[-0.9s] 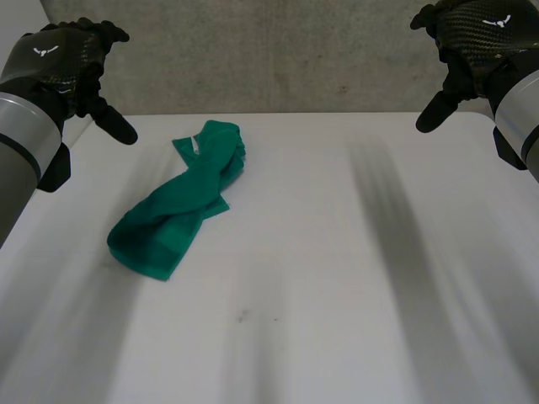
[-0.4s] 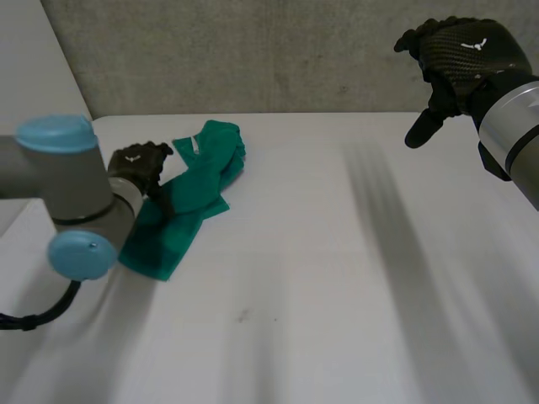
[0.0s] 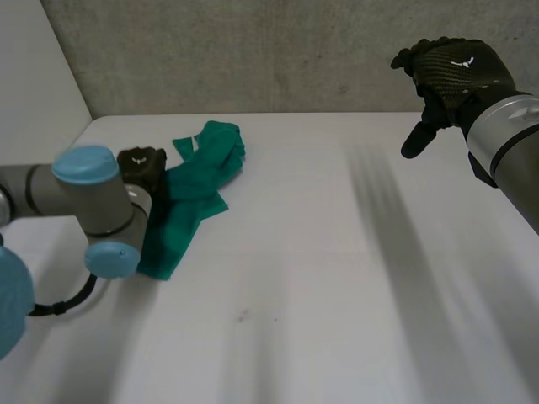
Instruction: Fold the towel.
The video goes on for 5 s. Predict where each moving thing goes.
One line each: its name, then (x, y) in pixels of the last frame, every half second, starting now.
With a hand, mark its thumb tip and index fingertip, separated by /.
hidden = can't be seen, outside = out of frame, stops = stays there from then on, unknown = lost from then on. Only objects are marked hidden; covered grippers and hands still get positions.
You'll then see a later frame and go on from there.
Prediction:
green towel: (182, 199) (147, 93) (168, 147) (246, 215) (282, 201) (275, 129) (300, 155) (317, 184) (304, 220) (291, 256) (289, 263)
left robot hand: (165, 205)/(163, 175) (135, 32)/(139, 10) outside outside (172, 225)/(176, 195) (184, 205)/(190, 174) (218, 228)/(224, 197) (240, 249)/(248, 215) (217, 255)/(227, 213) (193, 262)/(207, 211) (213, 283)/(231, 226)
right robot hand: (405, 154)/(392, 66) (365, 195)/(357, 125) (240, 289)/(221, 255) (334, 243)/(311, 211) (390, 177)/(369, 145) (389, 111)/(372, 72) (390, 87)/(369, 41) (390, 78)/(367, 27) (393, 133)/(372, 75) (396, 188)/(377, 124) (384, 291)/(353, 234)

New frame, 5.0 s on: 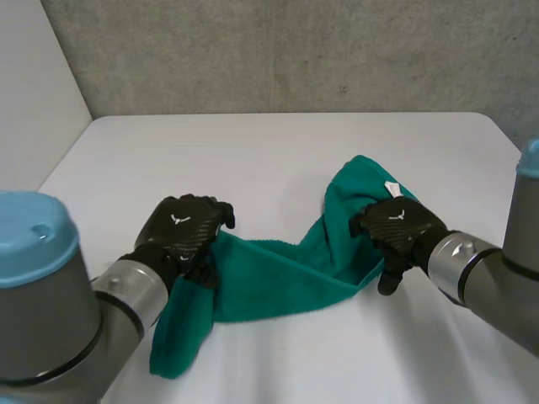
green towel: (289, 263) (288, 265) (274, 256) (282, 239) (283, 121) (284, 147) (282, 217) (277, 220) (272, 222) (264, 214) (264, 208)
left robot hand: (213, 283)/(231, 226) (202, 268)/(209, 243) (192, 246)/(199, 225) (175, 214)/(183, 193) outside (141, 221)/(149, 192) (135, 223)/(142, 194) (123, 228)/(131, 197) (113, 231)/(122, 199) (101, 228)/(110, 195) (71, 219)/(82, 185)
right robot hand: (384, 291)/(353, 234) (379, 292)/(354, 251) (396, 247)/(380, 221) (397, 225)/(375, 199) outside (375, 255)/(355, 220) (374, 250)/(353, 216) (372, 242)/(349, 211) (372, 231)/(348, 203) (402, 206)/(383, 186) (499, 186)/(484, 167)

